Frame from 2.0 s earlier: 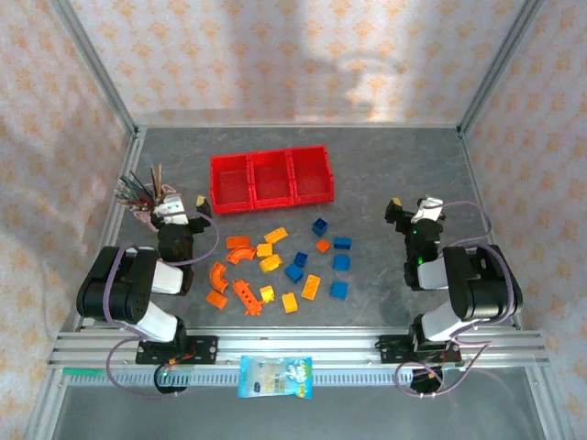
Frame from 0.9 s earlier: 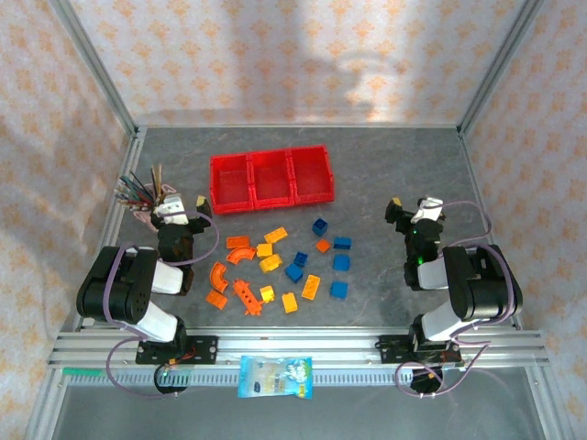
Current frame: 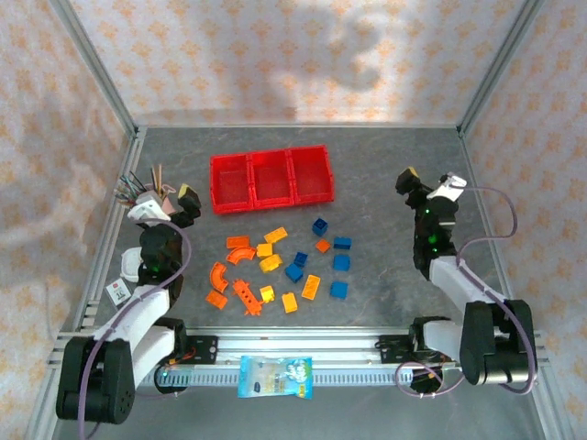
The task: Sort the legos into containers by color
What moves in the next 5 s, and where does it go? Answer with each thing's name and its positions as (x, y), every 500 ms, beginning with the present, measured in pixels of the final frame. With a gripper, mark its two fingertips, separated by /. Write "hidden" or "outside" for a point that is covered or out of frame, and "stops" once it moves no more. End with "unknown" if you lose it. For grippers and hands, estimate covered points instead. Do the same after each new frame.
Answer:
robot's left gripper: (152, 198)/(183, 186) (166, 199)/(191, 184) (248, 210)/(276, 211) (303, 221)/(326, 232) (311, 220)/(329, 231) (314, 221)/(326, 229) (310, 221)/(318, 225) (263, 184)/(273, 184) (225, 173)/(234, 170) (227, 168)/(235, 166) (225, 168)/(239, 164)
robot's right gripper: (412, 170)/(439, 185) (395, 184)/(418, 201) (364, 202)/(389, 215) (355, 217)/(380, 228) (361, 219)/(386, 231) (360, 219)/(384, 231) (358, 217)/(383, 227) (325, 217)/(350, 221) (293, 212)/(318, 211) (288, 202)/(313, 202) (291, 194)/(316, 194)

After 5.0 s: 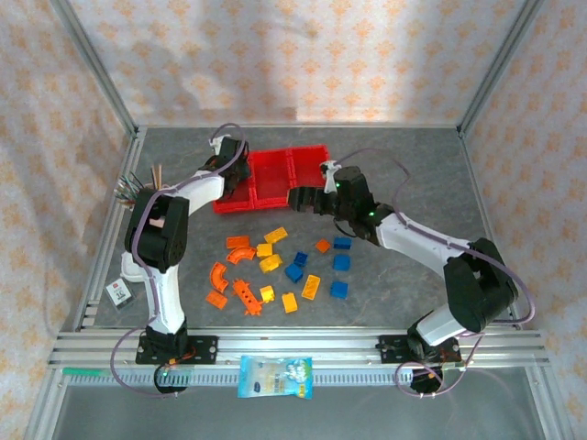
robot's left gripper: (225, 168)/(239, 164) (236, 159)/(253, 154) (296, 204)/(316, 203) (331, 229)/(354, 231) (333, 236)/(356, 239) (336, 237)/(355, 240) (337, 237)/(353, 239) (318, 213)/(335, 214) (249, 192)/(265, 189) (222, 183)/(237, 179) (222, 178)/(239, 173)
robot's right gripper: (291, 194)/(317, 194) (319, 193)/(346, 197) (349, 214)/(377, 224) (372, 226)/(397, 243) (374, 226)/(399, 243) (373, 228)/(398, 245) (374, 227)/(399, 244) (366, 211)/(391, 224) (323, 210)/(348, 216) (314, 209)/(339, 216) (314, 208)/(339, 214)

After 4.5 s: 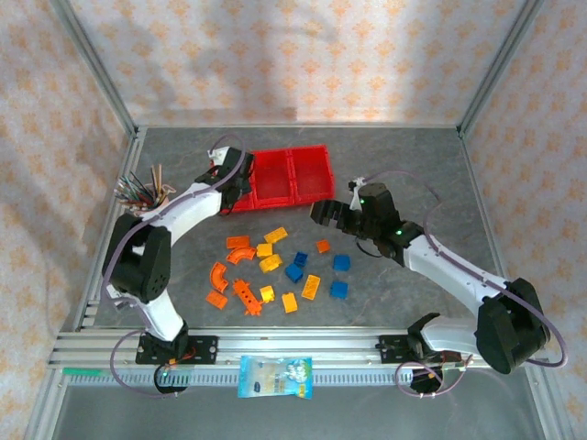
robot's left gripper: (222, 183)/(237, 179) (222, 178)/(239, 174) (222, 173)/(241, 168) (241, 175)/(262, 171) (300, 229)/(322, 229) (327, 254)/(351, 257) (332, 259)/(353, 262) (335, 258)/(349, 260) (323, 234)/(338, 234) (254, 196)/(268, 192) (222, 176)/(235, 172)
robot's right gripper: (314, 210)/(339, 216) (314, 208)/(339, 214) (313, 199)/(338, 206) (340, 197)/(365, 207) (358, 228)/(385, 241) (367, 235)/(393, 251) (370, 235)/(396, 252) (370, 235)/(396, 252) (362, 221)/(387, 235) (323, 213)/(349, 221) (308, 208)/(334, 215)

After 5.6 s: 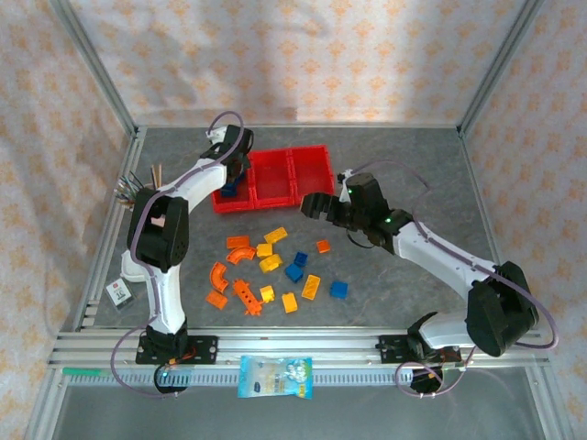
square blue brick: (338, 290) (338, 290) (338, 290) (338, 290) (338, 290) (338, 289) hidden hidden hidden (235, 191) (239, 194)
robot's left gripper: (219, 164)/(236, 158) (223, 164)/(241, 157) (251, 212)/(273, 209) (266, 244)/(293, 248) (268, 248)/(295, 254) (267, 247)/(295, 253) (256, 237)/(285, 239) (216, 220)/(247, 212) (190, 217)/(221, 202) (190, 216)/(220, 200) (197, 215)/(227, 201)
robot's right gripper: (305, 204)/(330, 211) (311, 207)/(339, 212) (328, 241)/(359, 246) (330, 273)/(358, 279) (329, 281)/(349, 285) (332, 280)/(345, 283) (317, 253)/(329, 254) (261, 203)/(273, 203) (234, 182)/(245, 180) (224, 179)/(240, 174) (235, 181)/(257, 175)

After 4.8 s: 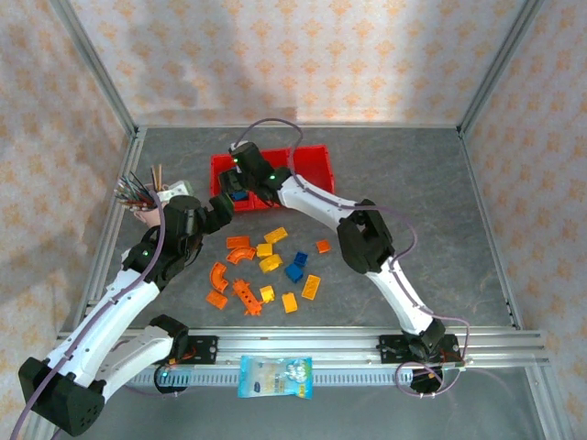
robot's left gripper: (193, 214)/(223, 200) (214, 221)/(243, 210) (251, 244)/(278, 243) (277, 269)/(300, 266) (287, 269)/(306, 265) (291, 268)/(306, 266) (290, 266)/(300, 265) (271, 221)/(281, 219) (233, 180)/(242, 177) (229, 168)/(245, 163) (239, 175)/(257, 170)
robot's right gripper: (225, 179)/(244, 174) (267, 188)/(293, 184) (312, 226)/(342, 226) (324, 253)/(353, 255) (336, 250)/(363, 257) (336, 250)/(363, 257) (336, 250)/(362, 256) (325, 233)/(350, 238) (312, 215)/(334, 219) stops

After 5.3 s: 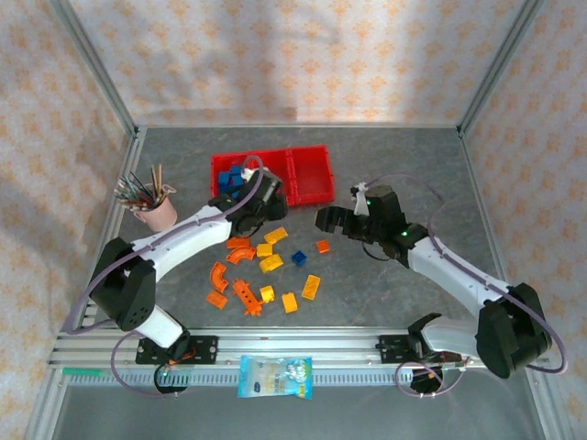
robot's left gripper: (261, 205)/(280, 203) (284, 246)/(304, 244) (290, 256)/(311, 253) (296, 254)/(314, 252) (292, 256)/(310, 254) (295, 253)/(307, 252) (293, 248)/(303, 247) (242, 198)/(252, 195) (219, 177)/(230, 174) (220, 172)/(235, 167) (246, 190)/(264, 187)
robot's right gripper: (317, 218)/(341, 223) (331, 245)/(356, 252) (335, 244)/(360, 252) (336, 243)/(361, 251) (339, 244)/(364, 254) (339, 244)/(363, 254) (336, 242)/(360, 251) (309, 218)/(331, 219) (300, 210)/(322, 213) (299, 206)/(322, 208) (307, 223)/(331, 226)

